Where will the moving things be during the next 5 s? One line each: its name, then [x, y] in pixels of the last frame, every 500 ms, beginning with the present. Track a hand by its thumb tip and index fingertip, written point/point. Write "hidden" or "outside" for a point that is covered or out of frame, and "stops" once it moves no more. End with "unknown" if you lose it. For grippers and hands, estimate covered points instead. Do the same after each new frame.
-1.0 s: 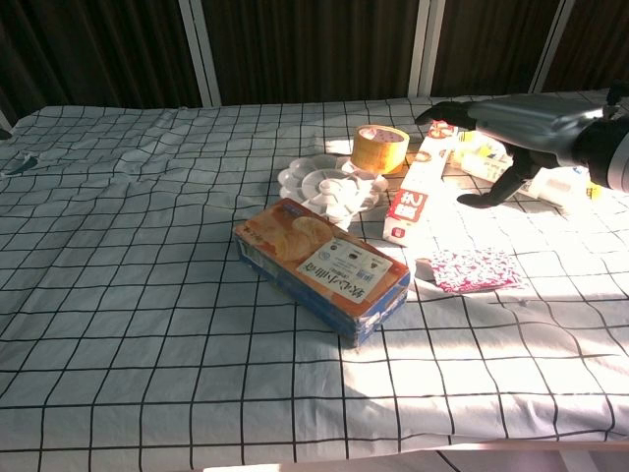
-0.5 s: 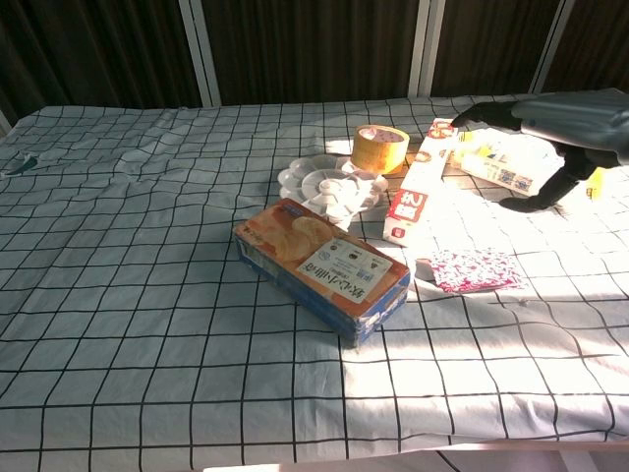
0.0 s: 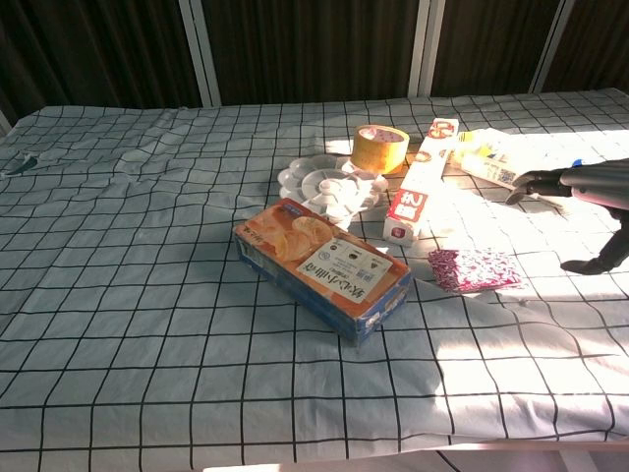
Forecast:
pink patterned card stack: [476, 269] [476, 269] [474, 269] [473, 268] [481, 249] [580, 238] [602, 265] stops
right robot hand: [562, 265]/[508, 203] [511, 289]/[462, 229] [495, 288]/[460, 242] [482, 286]/[459, 246] [497, 267]/[470, 226] [598, 260]/[566, 217] [614, 281]/[572, 232] [578, 264]/[530, 210] [494, 276]/[455, 232] [490, 292]/[450, 248] [490, 288]/[461, 250]

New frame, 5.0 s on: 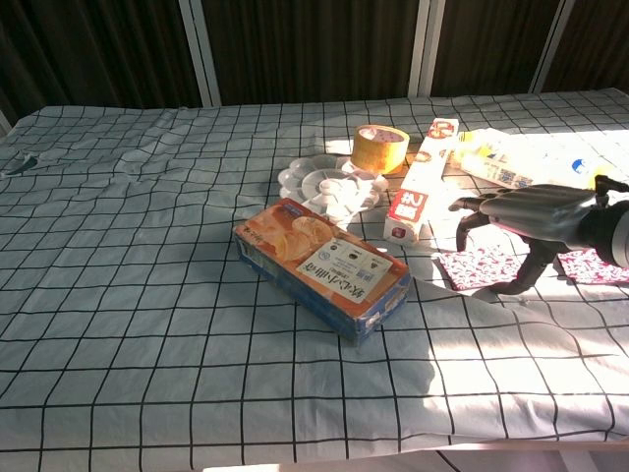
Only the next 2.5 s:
pink patterned card stack: [483, 268] [486, 267] [502, 276] [535, 317] [540, 332] [540, 332]
right robot hand: [490, 288]/[461, 250] [493, 286]/[465, 249] [514, 298]/[477, 258] [555, 343]/[498, 292] [564, 354]/[481, 275] outside

